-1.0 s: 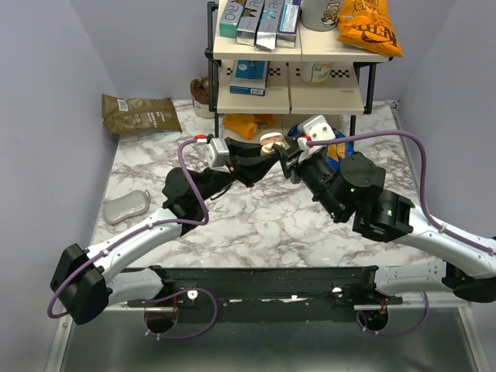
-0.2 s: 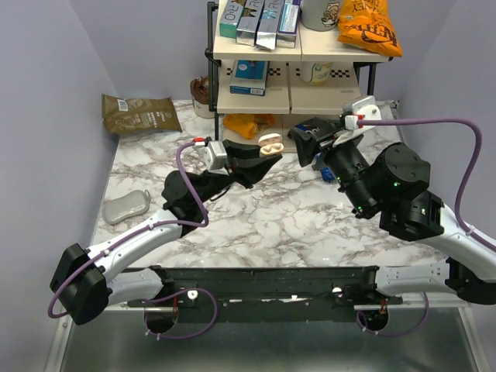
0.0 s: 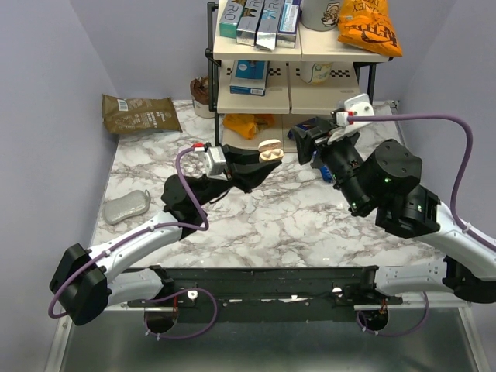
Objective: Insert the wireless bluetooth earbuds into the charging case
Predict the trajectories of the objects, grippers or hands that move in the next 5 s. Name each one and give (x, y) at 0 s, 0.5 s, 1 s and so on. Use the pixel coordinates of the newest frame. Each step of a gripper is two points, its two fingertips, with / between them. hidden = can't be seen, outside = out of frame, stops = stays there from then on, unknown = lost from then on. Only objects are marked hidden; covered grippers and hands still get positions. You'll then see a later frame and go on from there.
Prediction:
beige earbud charging case: (270, 150) (273, 167) (271, 167) (271, 164) (271, 161) (281, 161) (276, 177) hidden hidden (270, 184) (270, 184)
robot's left gripper: (278, 152)/(281, 159) (281, 168)/(283, 176) (281, 167)/(283, 175) (280, 163)/(282, 170) (277, 158)/(281, 166) (286, 163)/(289, 167) (277, 182)/(281, 182) (273, 185)/(277, 185) (264, 184)/(275, 183) (228, 171)/(243, 169) (206, 173)/(229, 166)
robot's right gripper: (293, 126)/(315, 117) (278, 137)/(298, 126) (270, 150)/(288, 136) (271, 155)/(286, 143) (274, 162)/(289, 150) (293, 160)/(312, 153) (299, 172)/(317, 165) (297, 175)/(316, 168) (298, 176)/(317, 169) (296, 185)/(314, 178) (294, 189)/(314, 182)

